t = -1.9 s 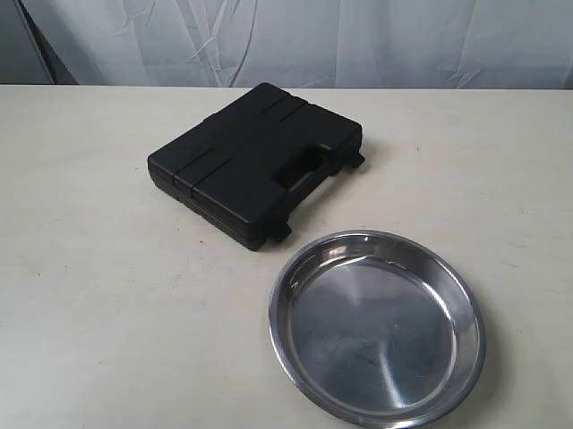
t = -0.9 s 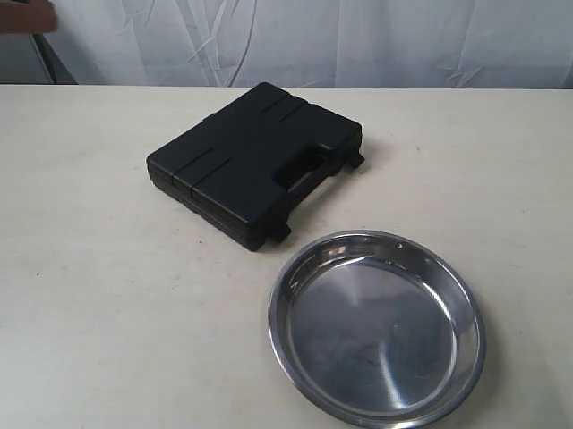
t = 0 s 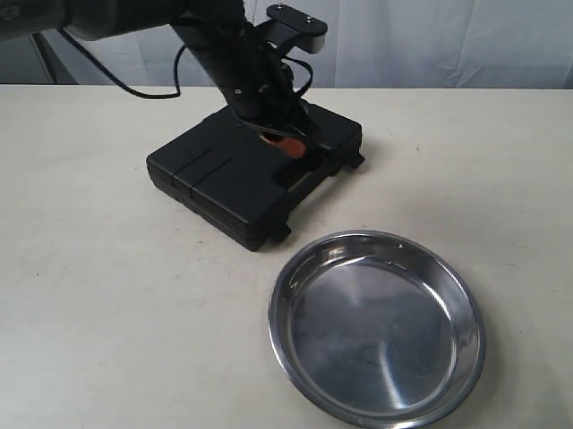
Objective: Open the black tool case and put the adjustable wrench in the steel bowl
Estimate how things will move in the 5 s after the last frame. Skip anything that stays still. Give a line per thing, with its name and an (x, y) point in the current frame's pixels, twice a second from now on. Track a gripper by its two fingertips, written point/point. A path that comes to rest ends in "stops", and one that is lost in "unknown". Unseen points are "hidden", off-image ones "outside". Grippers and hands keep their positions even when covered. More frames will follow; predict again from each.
black tool case: (255, 164) (255, 164) (255, 164) (255, 164) (255, 164) (257, 163) (259, 162) (261, 161) (264, 160) (265, 157) (265, 155)
robot's left gripper: (285, 137)/(303, 150) (301, 176)/(324, 191) (297, 178)/(319, 194) (300, 176)/(321, 192) (297, 186)/(319, 202) (303, 186)/(314, 194) (305, 183)/(315, 190) (304, 176)/(314, 183) (303, 164)/(314, 171) (298, 136)/(309, 144) (298, 127)/(309, 135)

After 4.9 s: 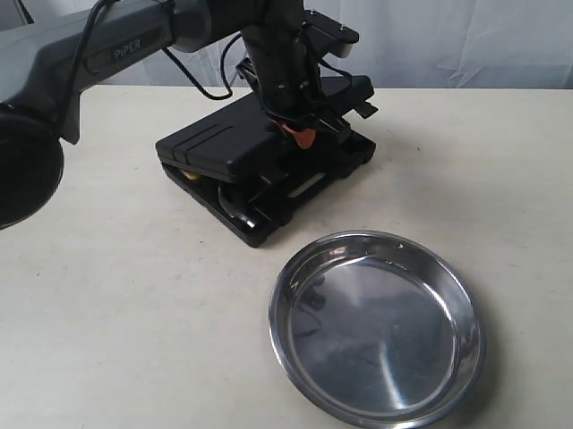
black tool case: (265, 156) (267, 148) (267, 146) (266, 145) (265, 144) (264, 143) (259, 137) (251, 128) (222, 127) (213, 147) (213, 152)
adjustable wrench with black handle: hidden (278, 147) (278, 147) (278, 146) (277, 146) (275, 146) (275, 146) (274, 146) (270, 152) stops
robot's left gripper: (298, 133)/(309, 140) (293, 101)/(304, 108) (289, 93)/(301, 101) (286, 87)/(297, 95) (282, 84)/(294, 92) (282, 84)/(294, 92) (272, 70)/(283, 79) (240, 27)/(250, 35) outside (124, 5)/(125, 5) (194, 29)/(194, 29)
robot's right gripper: outside (471, 124)/(471, 124) (385, 138)/(385, 138) (325, 127)/(325, 127) (323, 154)/(323, 154) (322, 160)/(322, 160) (322, 161)/(322, 161) (322, 163)/(322, 163) (320, 164)/(320, 164) (320, 165)/(320, 165) (339, 144)/(339, 144)

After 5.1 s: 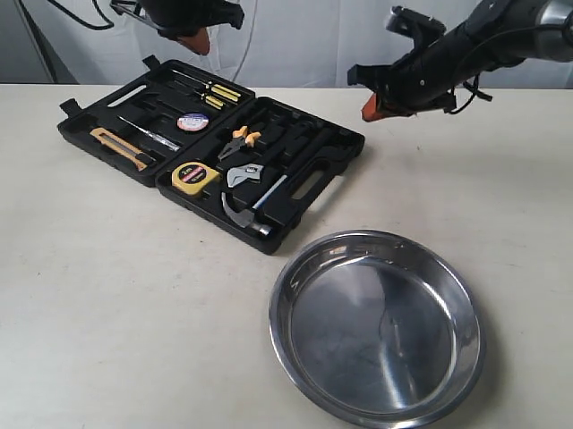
robot's left gripper: (204, 46)/(205, 46) (255, 82)/(255, 82) (244, 133)/(245, 133) (269, 143)/(269, 143) (280, 75)/(281, 75) (215, 90)/(215, 90) (182, 159)/(182, 159) (271, 155)/(271, 155) (242, 108)/(242, 108) (229, 136)/(237, 138) (257, 121)/(284, 131)
robot's right gripper: (344, 125)/(344, 125) (379, 77)/(379, 77) (465, 157)/(465, 157) (496, 196)/(496, 196) (496, 197)/(496, 197) (495, 201)/(495, 201) (495, 201)/(495, 201) (494, 205)/(494, 205) (494, 209)/(494, 209) (496, 202)/(496, 202) (495, 203)/(495, 203)

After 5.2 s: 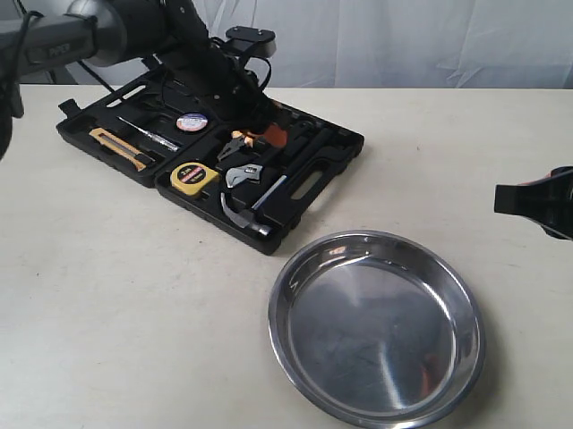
black tool case: (213, 152) (213, 152) (224, 150) (227, 149) (226, 153) stops
adjustable wrench with black handle: (269, 154) (269, 154) (279, 153) (281, 153) (279, 156) (277, 151) (275, 137) (275, 132) (279, 116) (314, 177) (366, 250)
robot's left gripper: (259, 132)/(285, 142) (256, 151)/(281, 160) (275, 155)/(292, 164) (277, 158)/(290, 164) (276, 157)/(288, 164) (274, 151)/(286, 158) (274, 135)/(287, 142) (272, 131)/(284, 138) (283, 110)/(297, 118) (300, 170)/(314, 182) (371, 240)/(385, 259)
robot's right gripper: (495, 203)/(495, 203) (496, 204)/(496, 204) (495, 205)/(495, 205) (495, 206)/(495, 206) (495, 206)/(495, 206) (497, 203)/(497, 203) (497, 202)/(497, 202) (500, 197)/(500, 197) (504, 191)/(504, 191) (515, 175)/(515, 175) outside

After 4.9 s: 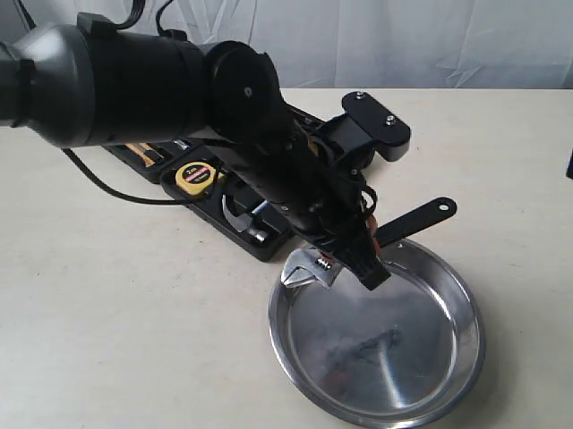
adjustable wrench with black handle: (366, 244) (367, 273) (368, 300) (366, 321) (365, 329) stops
robot's left gripper: (365, 238)/(379, 256) (371, 264)/(384, 282) (371, 305)/(384, 323) (362, 303)/(391, 342) (344, 235)/(345, 236) (190, 21)/(191, 22) outside outside outside outside outside
robot's right gripper: (564, 138)/(564, 138) outside outside outside outside outside outside outside (571, 192)/(571, 192) stops

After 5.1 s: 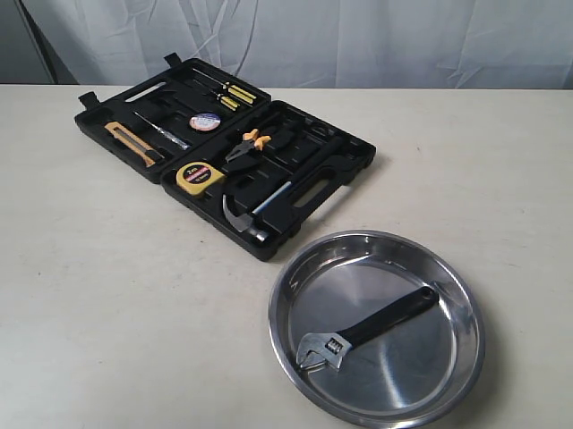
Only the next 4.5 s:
robot's right gripper: (570, 192)/(570, 192) (570, 192)/(570, 192) (570, 192)/(570, 192) (570, 192)/(570, 192) outside outside outside stops

